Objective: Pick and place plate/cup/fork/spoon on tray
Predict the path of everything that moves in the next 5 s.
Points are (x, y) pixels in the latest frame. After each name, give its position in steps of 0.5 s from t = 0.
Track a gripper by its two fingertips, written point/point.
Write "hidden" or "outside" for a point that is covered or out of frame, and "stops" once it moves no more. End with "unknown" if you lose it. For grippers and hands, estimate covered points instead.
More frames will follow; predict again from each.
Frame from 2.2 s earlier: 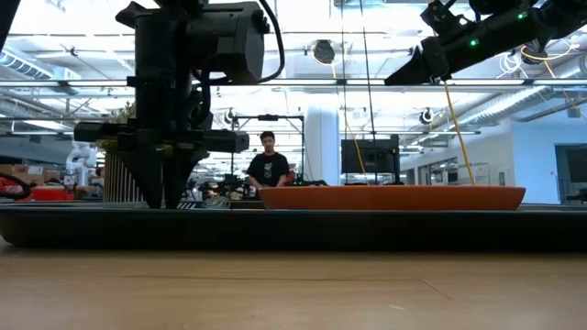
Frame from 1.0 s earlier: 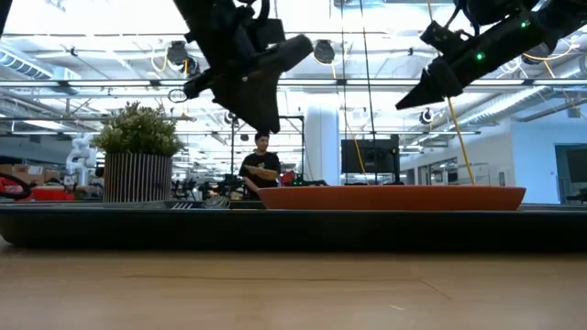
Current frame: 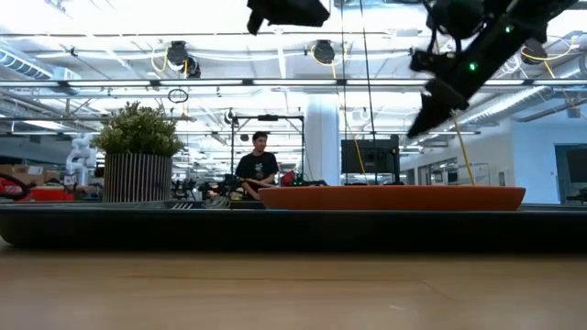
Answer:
orange plate: (392, 198) (392, 198) (392, 198) (392, 198) (391, 198) (378, 198) (366, 197) stops
robot's left gripper: (322, 21)/(327, 16) (299, 33)/(299, 33) (216, 20)/(216, 20) (188, 31)/(188, 31) (181, 30)/(180, 29) (180, 34)/(180, 34) (181, 35)/(181, 34) (172, 2)/(171, 1) (91, 15)/(87, 10) outside outside
robot's right gripper: (408, 138)/(413, 136) (400, 115)/(400, 115) (393, 155)/(393, 155) (427, 173)/(427, 173) (448, 194)/(448, 194) (443, 198)/(443, 198) (434, 194)/(434, 194) (418, 160)/(418, 160) (434, 187)/(434, 187) (435, 175)/(435, 175) (428, 160)/(428, 160)

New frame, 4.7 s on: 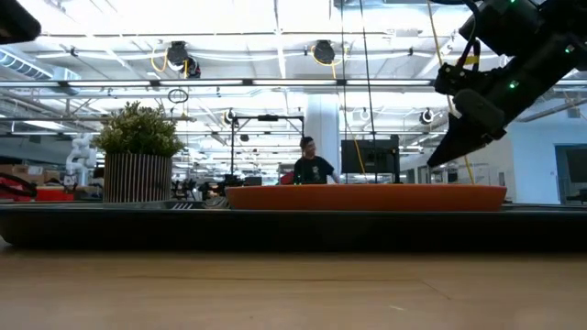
blue patterned translucent cup: hidden hidden hidden hidden hidden hidden (138, 20) (272, 62) (311, 102) (332, 129) (332, 129)
robot's left gripper: outside outside outside outside outside outside outside (265, 58)/(265, 57) (326, 98)/(326, 98) (324, 115)/(324, 115) (325, 115)/(325, 115)
robot's right gripper: (429, 164)/(429, 164) (428, 160)/(428, 160) (433, 168)/(433, 168) (435, 170)/(435, 170) (435, 170)/(435, 170) (436, 171)/(436, 171) (440, 174)/(440, 174) (439, 143)/(439, 143) (440, 102)/(440, 102) (457, 143)/(457, 143) (407, 90)/(407, 90)

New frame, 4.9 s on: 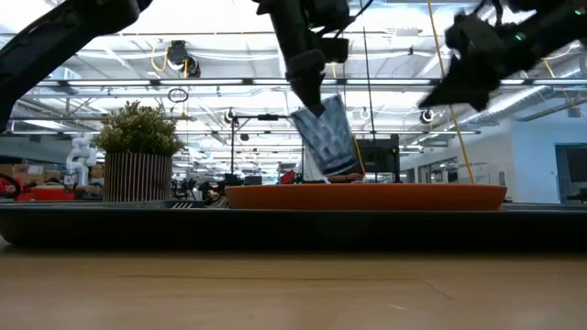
blue patterned translucent cup: (326, 136) (357, 102) (385, 68) (390, 52) (393, 42) (398, 35) (400, 31) (401, 29) (402, 27) (402, 22) (402, 18)
robot's left gripper: (318, 118)/(318, 118) (342, 95)/(342, 95) (367, 58)/(367, 58) (363, 53)/(364, 54) (376, 36)/(376, 36) (383, 33)/(384, 33) (385, 28)/(386, 28) (387, 25)/(389, 24) stops
robot's right gripper: (421, 109)/(421, 109) (382, 86)/(382, 86) (401, 64)/(401, 64) (393, 35)/(398, 35) (397, 42)/(415, 45) (399, 41)/(418, 42) (401, 41)/(419, 41) (400, 40)/(418, 38) (399, 40)/(417, 35) (396, 32)/(413, 25) (397, 25)/(414, 18)

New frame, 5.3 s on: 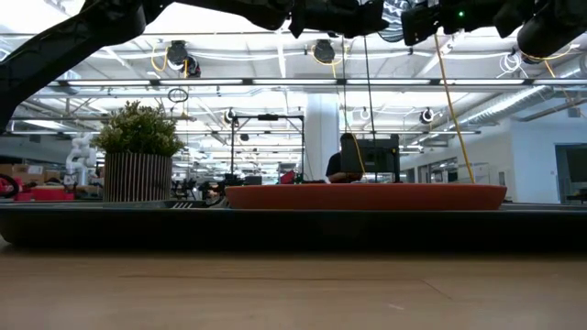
blue patterned translucent cup: (403, 17) (404, 17) (404, 16) (402, 18) (370, 47) (330, 84) (294, 118) (263, 151) (247, 172) (254, 175) (257, 177)
robot's left gripper: (388, 21)/(391, 21) (388, 21)/(391, 20) (387, 20)/(390, 19) (387, 19)/(390, 18) (381, 50)/(381, 50) (338, 69)/(338, 69) (275, 97)/(275, 97) (243, 131)/(243, 131) (236, 163)/(236, 163) (240, 163)/(240, 163) (254, 150)/(254, 151)
robot's right gripper: (405, 24)/(421, 18) (411, 22)/(418, 19) (413, 21)/(415, 20) (411, 24)/(413, 23) (401, 42)/(408, 38) (420, 40)/(426, 35) (425, 22)/(431, 20) (389, 22)/(393, 22) (384, 21)/(389, 21) (385, 28)/(389, 28) (386, 33)/(390, 32)

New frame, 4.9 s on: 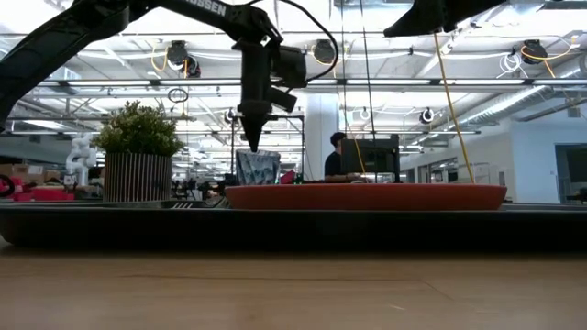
blue patterned translucent cup: (258, 177) (254, 178) (251, 179) (251, 179) (251, 179) (251, 179) (251, 179) (251, 179) (259, 178) (266, 176) (306, 158)
robot's left gripper: (253, 151)/(253, 152) (250, 150)/(250, 150) (248, 149)/(248, 152) (273, 104)/(277, 105) (294, 29)/(301, 20) (254, 11)/outside (224, 31)/(231, 20) (199, 14)/(206, 5) (200, 26)/(207, 18) (201, 33)/(208, 26) (201, 31)/(208, 24)
robot's right gripper: (385, 32)/(390, 32) (386, 35)/(390, 34) (387, 41)/(396, 37) (388, 40)/(396, 34) (386, 22)/(396, 16) (349, 44)/(357, 41) (279, 95)/(285, 93) (261, 141)/(265, 138) (259, 156)/(262, 154) (261, 175)/(262, 171) (303, 159)/(303, 159)

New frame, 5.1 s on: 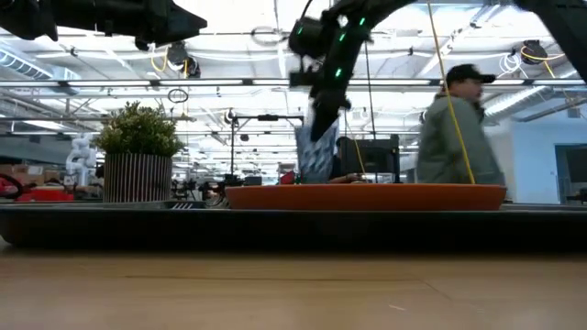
blue patterned translucent cup: (316, 153) (376, 107) (399, 103) (426, 134) (421, 157) (416, 167) (416, 170) stops
robot's left gripper: (201, 30)/(208, 23) (201, 30)/(208, 23) (194, 23)/(200, 14) (186, 13)/(191, 3) stops
robot's right gripper: (312, 145)/(312, 145) (374, 91)/(374, 91) (394, 84)/(394, 84) (414, 110)/(414, 110) (407, 137)/(407, 137) (400, 146)/(400, 146) (406, 161)/(406, 161) (407, 162)/(408, 162) (413, 163)/(413, 163) (405, 142)/(406, 143) (401, 114)/(404, 118)

